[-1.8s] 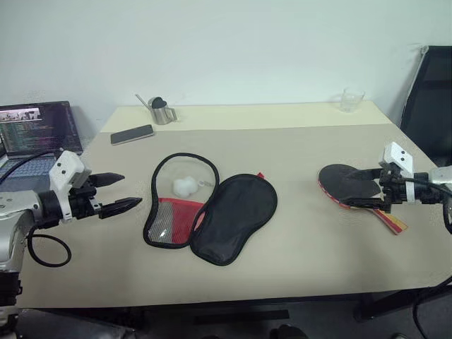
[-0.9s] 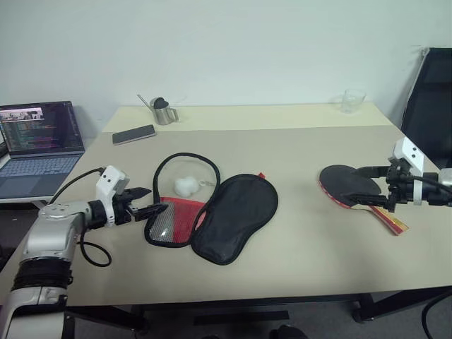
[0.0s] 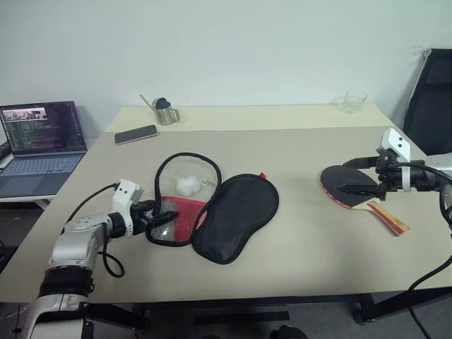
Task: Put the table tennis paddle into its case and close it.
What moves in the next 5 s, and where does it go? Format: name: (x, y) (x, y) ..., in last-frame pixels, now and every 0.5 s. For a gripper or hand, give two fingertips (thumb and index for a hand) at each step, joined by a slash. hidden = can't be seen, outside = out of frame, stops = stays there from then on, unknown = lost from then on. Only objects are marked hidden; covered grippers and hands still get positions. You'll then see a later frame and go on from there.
table tennis paddle: (355, 193) (355, 193) (355, 193) (355, 193) (355, 193) (355, 193) (355, 193) (355, 193) (355, 193) (352, 189) (336, 172)
red and black paddle case: (210, 209) (213, 209) (218, 205) (222, 193) (227, 180) (232, 174) (236, 174) (232, 177) (230, 178) stops
white plush zipper charm: (188, 186) (188, 186) (189, 184) (190, 179) (190, 175) (194, 171) (200, 171) (199, 172) (198, 173) stops
left gripper: (161, 204)/(178, 213) (172, 206)/(188, 214) (182, 208)/(185, 210) (190, 199)/(194, 201) (199, 189)/(203, 191) (207, 182)/(213, 186) (209, 181)/(226, 189) (204, 184)/(219, 200) (202, 186)/(217, 206) stops
right gripper: (343, 165)/(336, 188) (343, 165)/(336, 188) (340, 164)/(334, 187) (337, 162)/(331, 186) (334, 161)/(329, 184) (340, 159)/(332, 182) (362, 156)/(345, 175) (374, 182)/(357, 192) (376, 199)/(361, 205) (364, 200)/(355, 207) (347, 185)/(343, 189)

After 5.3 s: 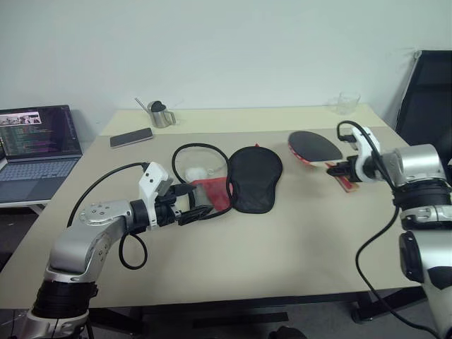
table tennis paddle: (320, 155) (247, 158) (253, 147) (255, 140) (242, 144) (243, 151) (243, 158) (244, 162) (246, 163) (247, 168) (248, 169)
left gripper: (197, 186)/(213, 207) (195, 189)/(213, 208) (195, 193)/(214, 213) (196, 194)/(214, 215) (196, 196)/(214, 216) (197, 196)/(215, 217) (197, 197)/(215, 217) (197, 197)/(215, 218) (197, 197)/(215, 218) (196, 196)/(214, 216) (184, 189)/(204, 207)
right gripper: (330, 168)/(326, 172) (257, 171)/(254, 175) (257, 162)/(254, 166) (256, 156)/(253, 159) (246, 160)/(241, 163) (246, 165)/(241, 169) (246, 171)/(241, 174) (247, 174)/(242, 177) (249, 175)/(244, 178) (255, 175)/(241, 181) (255, 173)/(237, 182)

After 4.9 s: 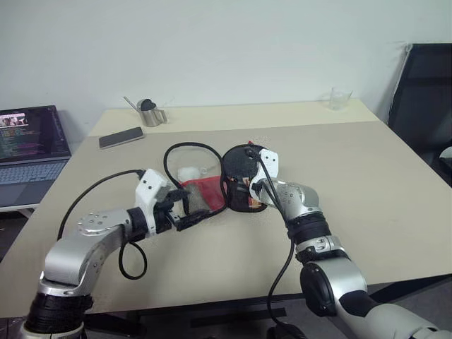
table tennis paddle: (246, 169) (254, 169) (255, 169) (255, 169) (259, 170) (256, 170) (255, 169) (249, 170) (246, 171) (247, 173) (260, 201)
red and black paddle case: (220, 178) (225, 178) (227, 178) (229, 176) (254, 172) (255, 174) (254, 175) (249, 176) (246, 176) (247, 178) (260, 208)
white plush zipper charm: (189, 174) (194, 174) (195, 173) (195, 173) hidden (196, 173) (196, 173) (190, 174) (189, 174) (191, 174) (199, 172)
left gripper: (191, 192)/(210, 211) (155, 178)/(178, 189) (167, 192)/(172, 194) (195, 187)/(199, 191) (247, 163)/(252, 166) (209, 157)/(216, 163) (187, 177)/(203, 193) (182, 188)/(201, 207) (183, 190)/(201, 209) (186, 189)/(204, 209) (194, 186)/(210, 207)
right gripper: (254, 173)/(234, 181) (263, 174)/(251, 185) (258, 170)/(249, 188) (263, 166)/(252, 183) (309, 140)/(292, 153) (295, 158)/(287, 161) (278, 183)/(273, 179) (260, 198)/(252, 188) (252, 198)/(247, 192) (253, 201)/(250, 197) (275, 239)/(272, 234)

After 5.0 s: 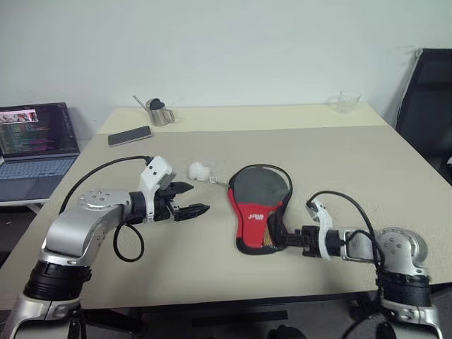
table tennis paddle: (260, 201) (259, 222) (260, 227) (263, 230) (263, 231) stops
red and black paddle case: (260, 208) (259, 231) (260, 237) (263, 240) stops
white plush zipper charm: (199, 172) (209, 179) (212, 181) (215, 182) (217, 182) (218, 182) (218, 184) (227, 168) (248, 166) (272, 169) (271, 173)
white handheld controller: hidden hidden hidden hidden hidden hidden hidden hidden (32, 140) (83, 150) hidden
left gripper: (194, 186)/(210, 207) (198, 186)/(213, 208) (197, 185)/(211, 205) (193, 181)/(209, 201) (193, 176)/(211, 192) (210, 180)/(226, 189) (215, 182)/(228, 191) (224, 167)/(233, 174) (245, 163)/(252, 171) (268, 165)/(274, 174) (259, 162)/(266, 177)
right gripper: (275, 239)/(272, 234) (276, 268)/(273, 262) (285, 272)/(281, 273) (300, 268)/(294, 281) (304, 241)/(294, 260) (257, 205)/(239, 219) (252, 213)/(239, 225) (249, 213)/(236, 225) (244, 219)/(230, 232) (239, 227)/(226, 242) (247, 222)/(234, 237)

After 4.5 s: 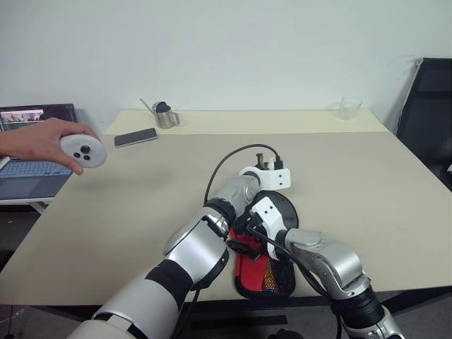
white plush zipper charm: (272, 169) (271, 173) (270, 176) (270, 178) (272, 177) (267, 177) (263, 177) (259, 178) stops
left gripper: (268, 165)/(274, 174) (259, 162)/(266, 177) (249, 159)/(259, 180) (229, 166)/(243, 190) (208, 222)/(206, 252) (233, 220)/(234, 251) (234, 220)/(237, 249) (236, 220)/(238, 249) (233, 218)/(234, 248) (233, 177)/(245, 199) (253, 194)/(269, 212)
right gripper: (239, 227)/(226, 242) (247, 222)/(234, 237) (254, 218)/(243, 232) (280, 205)/(265, 222) (316, 182)/(304, 198) (303, 191)/(292, 207) (319, 191)/(311, 207) (291, 189)/(280, 205) (282, 189)/(271, 205) (287, 159)/(267, 167) (272, 161)/(253, 163)

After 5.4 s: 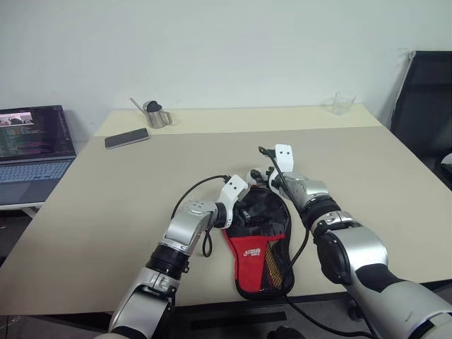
table tennis paddle: (259, 230) (259, 230) (260, 231) (264, 232) (268, 233) stops
red and black paddle case: (259, 241) (259, 241) (260, 241) (264, 242) (268, 243) stops
white plush zipper charm: (256, 177) (255, 179) (268, 172) (292, 172) (318, 200) (326, 233) (332, 272) (334, 308) (331, 282) (330, 270) (335, 271)
left gripper: (256, 202)/(270, 219) (254, 208)/(267, 225) (258, 207)/(272, 223) (263, 207)/(276, 222) (267, 207)/(281, 222) (269, 206)/(282, 221) (271, 206)/(285, 222) (272, 206)/(285, 221) (272, 205)/(285, 220) (255, 196)/(267, 215) (182, 188)/(192, 209)
right gripper: (266, 171)/(251, 172) (258, 174)/(251, 177) (267, 168)/(260, 172) (290, 169)/(282, 173) (318, 195)/(313, 201) (327, 226)/(323, 235) (333, 266)/(331, 276) (335, 302)/(336, 316) (331, 273)/(331, 285) (333, 226)/(338, 253) (375, 190)/(373, 215)
human hand: outside (2, 230)/(9, 204) (1, 216)/(8, 202) outside outside outside outside outside outside outside outside

